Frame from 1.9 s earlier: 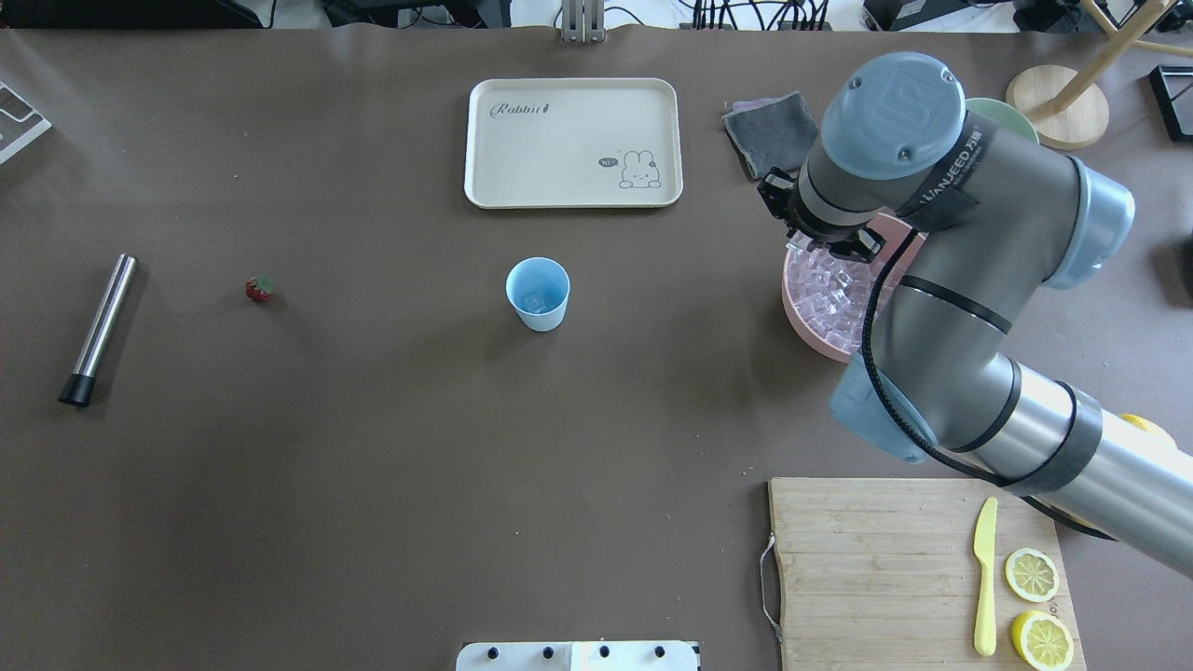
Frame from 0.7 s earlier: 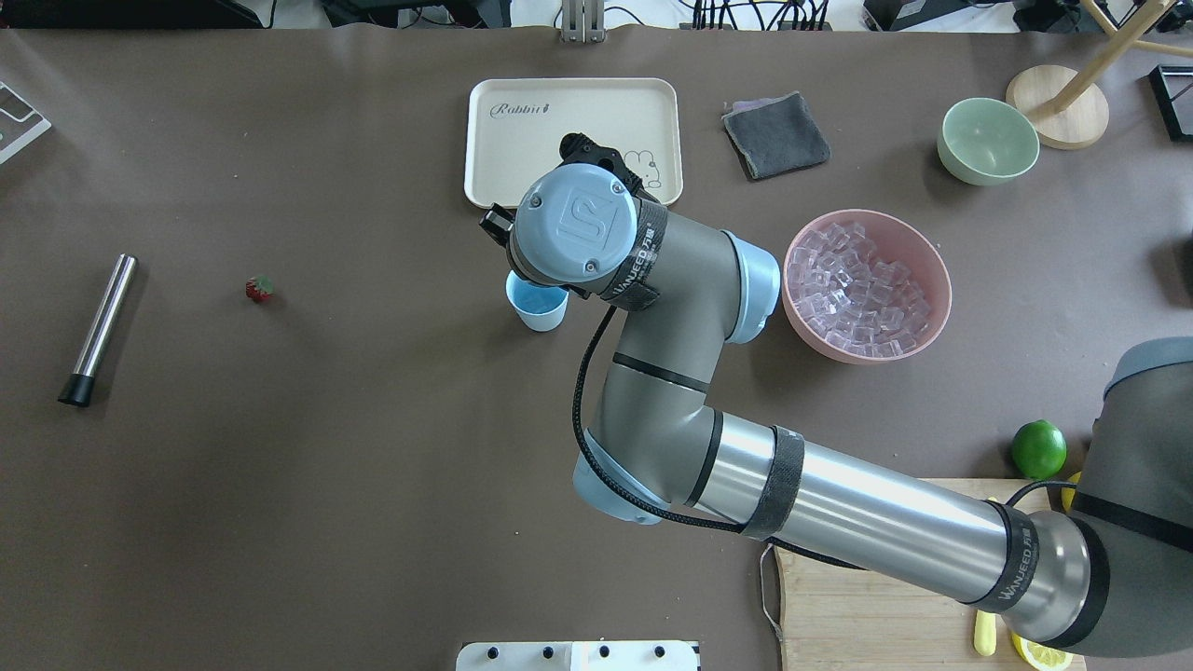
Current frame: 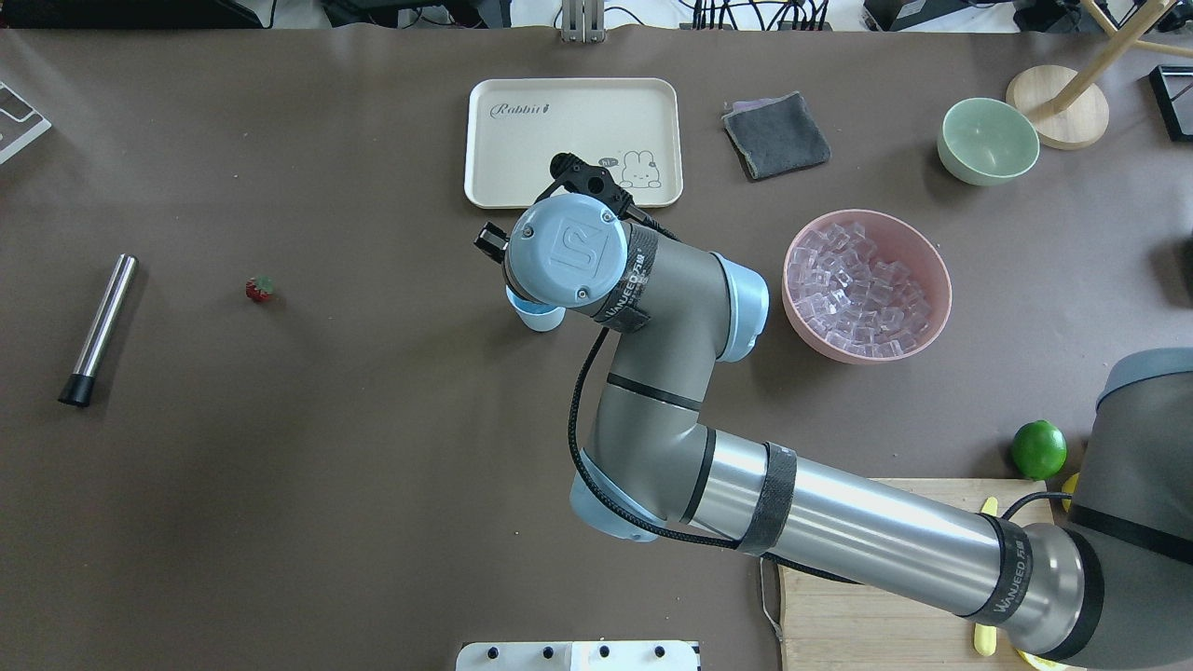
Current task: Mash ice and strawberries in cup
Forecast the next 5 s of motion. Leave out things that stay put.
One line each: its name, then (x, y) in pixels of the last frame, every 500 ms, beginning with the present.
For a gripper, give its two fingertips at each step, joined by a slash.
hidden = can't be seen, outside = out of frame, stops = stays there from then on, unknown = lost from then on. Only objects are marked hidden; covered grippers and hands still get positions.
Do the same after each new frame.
robot's left gripper: outside outside outside outside outside (63, 107)/(136, 119) (120, 161)/(192, 167) (160, 201)/(228, 211) (204, 238)/(267, 253) (206, 240)/(269, 255) (232, 271)/(295, 277)
robot's right gripper: (521, 262)/(537, 273) (507, 247)/(566, 279) (621, 209)/(696, 237) (859, 114)/(937, 126) outside outside outside outside outside stops

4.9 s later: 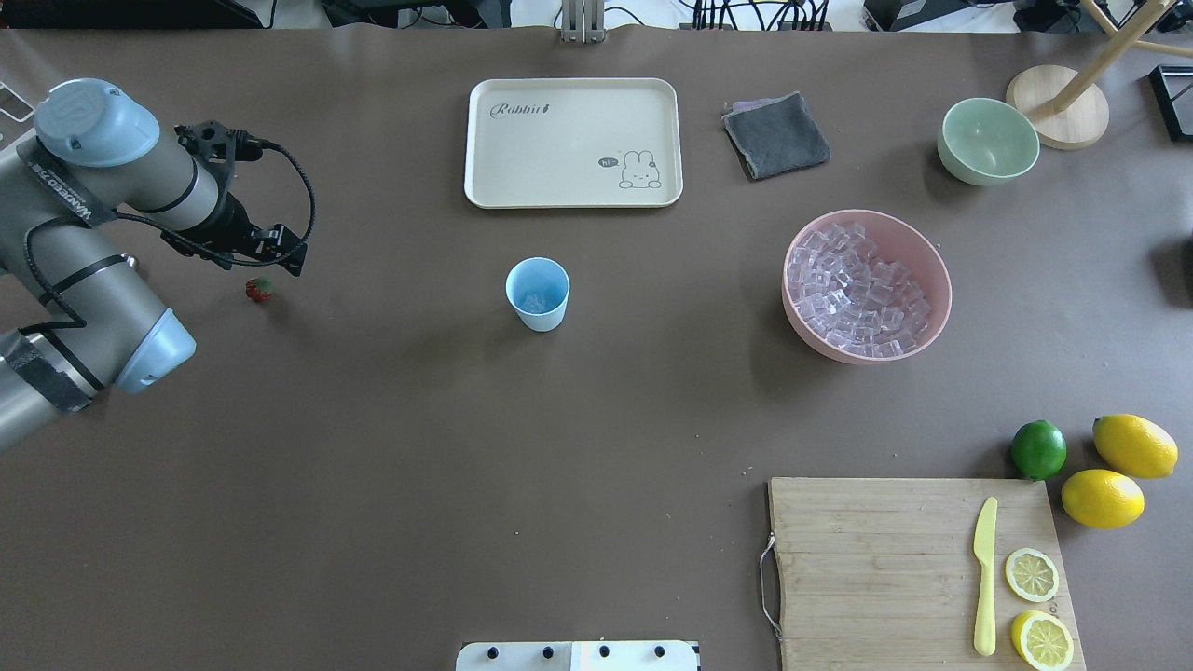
red strawberry: (259, 289) (267, 271) (274, 253) (315, 241) (438, 243) (496, 257) (520, 276) (536, 288) stops
robot's left gripper: (232, 264)/(296, 271) (231, 282)/(284, 287) (254, 283)/(277, 286) (298, 214)/(322, 216) (417, 216)/(443, 214) (515, 258)/(541, 254) (518, 262)/(547, 256) (481, 261)/(546, 248) (262, 226)/(334, 222) (88, 218)/(157, 225) (83, 245)/(148, 252)

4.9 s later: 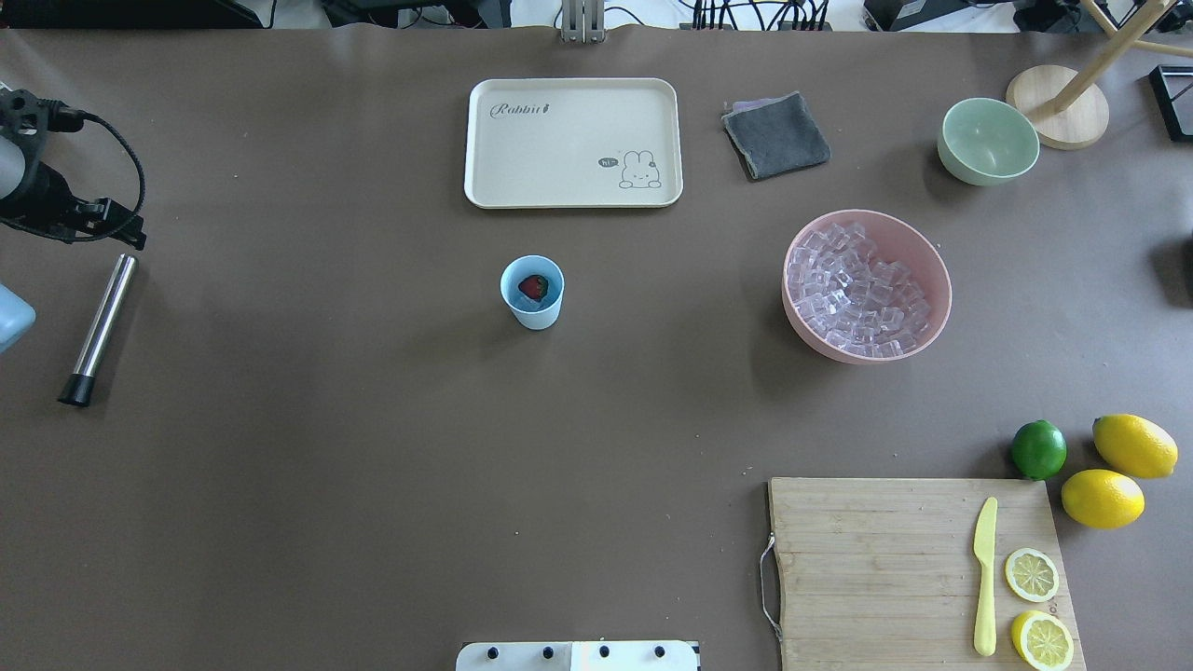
steel muddler with black tip: (101, 330) (101, 330) (101, 330) (101, 330) (101, 330) (101, 330) (101, 330) (104, 331) (107, 325) (108, 304) (132, 161)
robot's left gripper: (77, 238)/(142, 245) (113, 273)/(175, 281) (118, 273)/(178, 282) (96, 256)/(153, 264) (86, 274)/(138, 282) (98, 279)/(141, 286) (108, 284)/(135, 288) (112, 286)/(139, 290) (118, 286)/(138, 289) (119, 261)/(138, 265) (107, 90)/(129, 95)

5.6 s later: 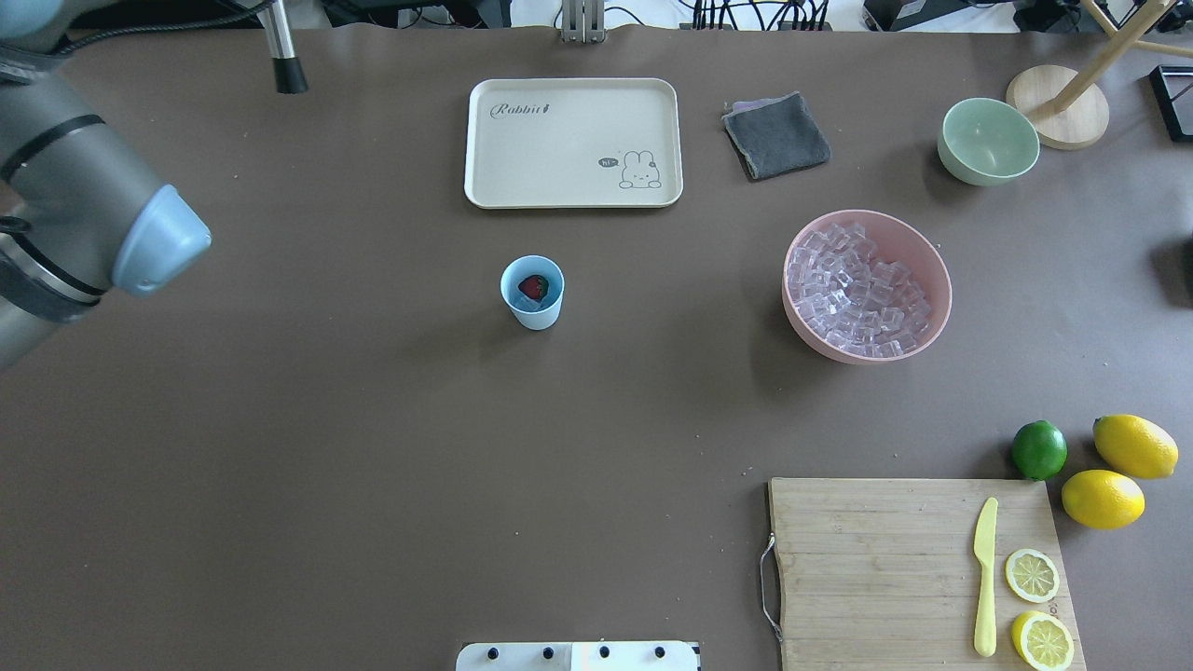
steel muddler with black tip: (272, 19) (416, 53) (503, 131) (513, 185) (518, 207) (509, 178) (503, 182) (501, 216) (474, 177) (254, 119) (71, 104)
robot's left gripper: outside outside (483, 80)/(510, 80) (497, 139)/(522, 139) (499, 170)/(523, 170) (496, 143)/(522, 143) (482, 136)/(508, 136) (483, 183)/(507, 182) (470, 119)/(494, 118) (298, 27)/(320, 24) (18, 71)/(39, 71)

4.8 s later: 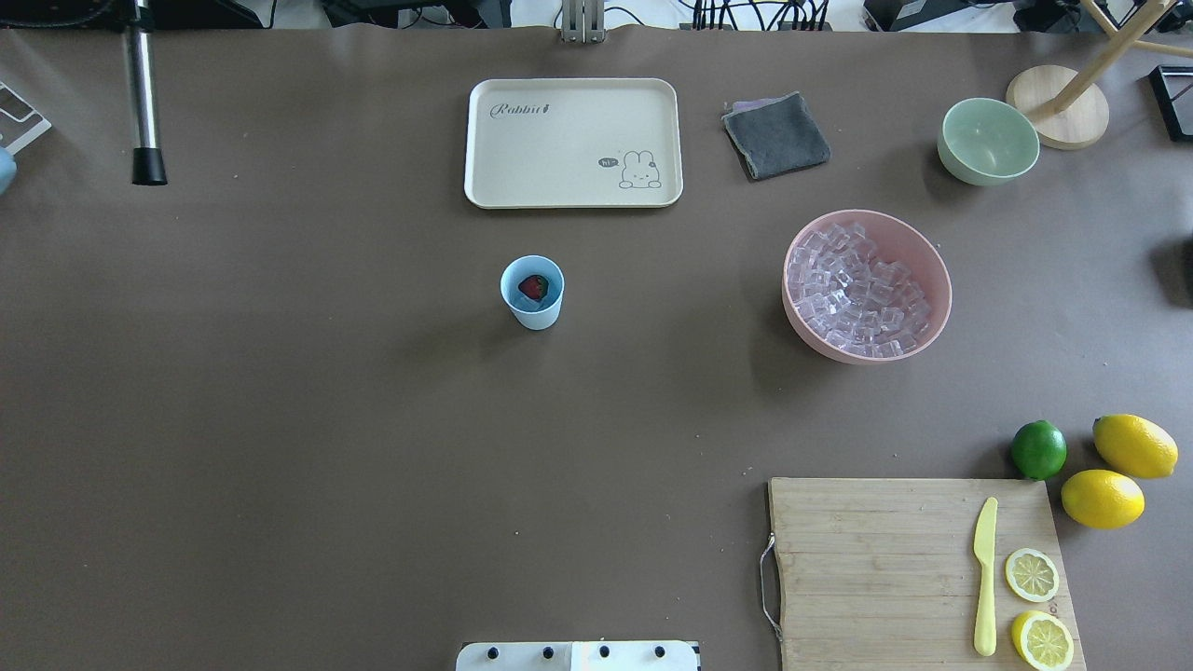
robot's left gripper: (128, 27)/(149, 25) outside outside outside outside outside outside outside outside outside outside

